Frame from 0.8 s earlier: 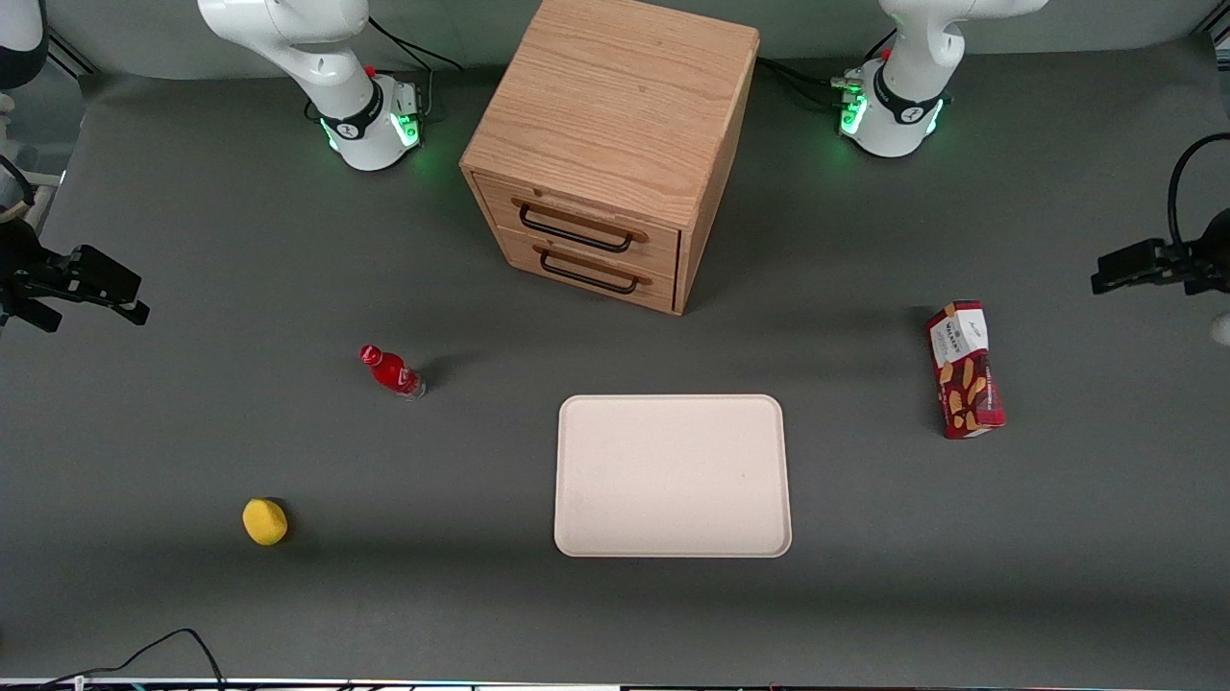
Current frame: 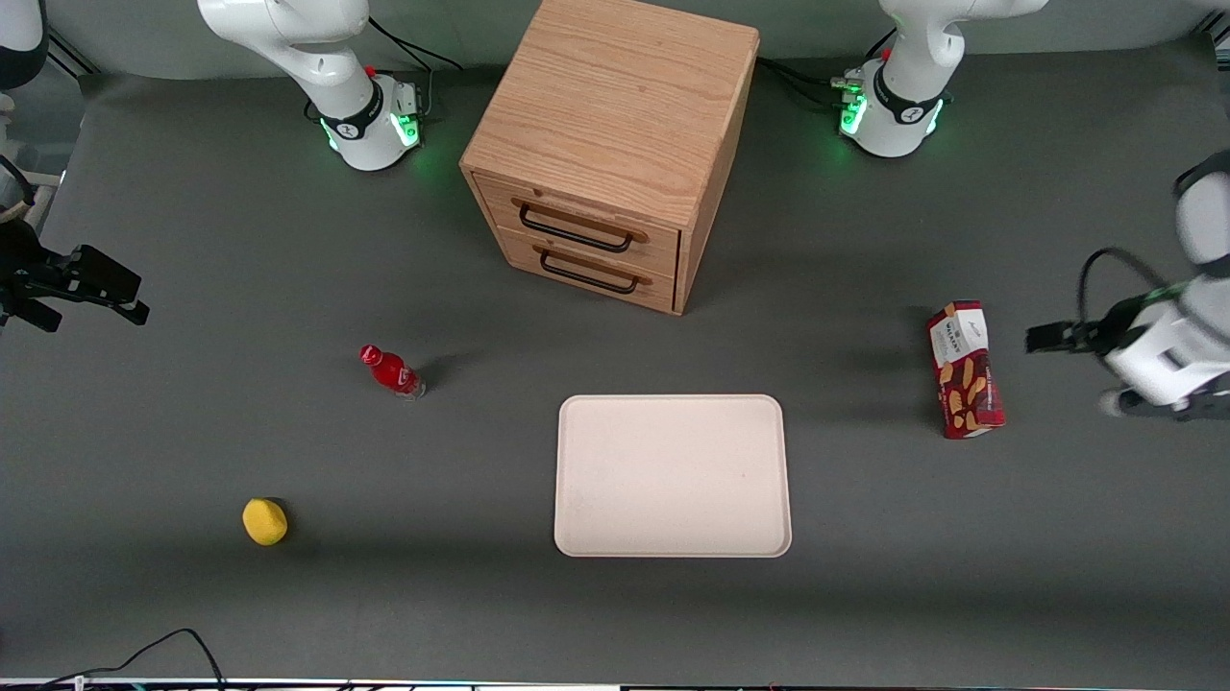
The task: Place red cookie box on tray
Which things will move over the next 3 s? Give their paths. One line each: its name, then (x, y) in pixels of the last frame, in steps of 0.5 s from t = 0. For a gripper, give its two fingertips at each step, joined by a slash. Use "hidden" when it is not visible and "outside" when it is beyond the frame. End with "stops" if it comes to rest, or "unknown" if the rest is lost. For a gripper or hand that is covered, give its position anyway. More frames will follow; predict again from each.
red cookie box: (965, 369) (972, 369) (978, 369) (966, 369) (872, 370) (781, 424) (765, 449)
right gripper: (1028, 332)/(1028, 347) (1012, 338)/(1013, 354) (997, 343)/(998, 360) (965, 347)/(967, 364) (861, 346)/(866, 363) (760, 402)/(766, 416) (745, 429)/(749, 443)

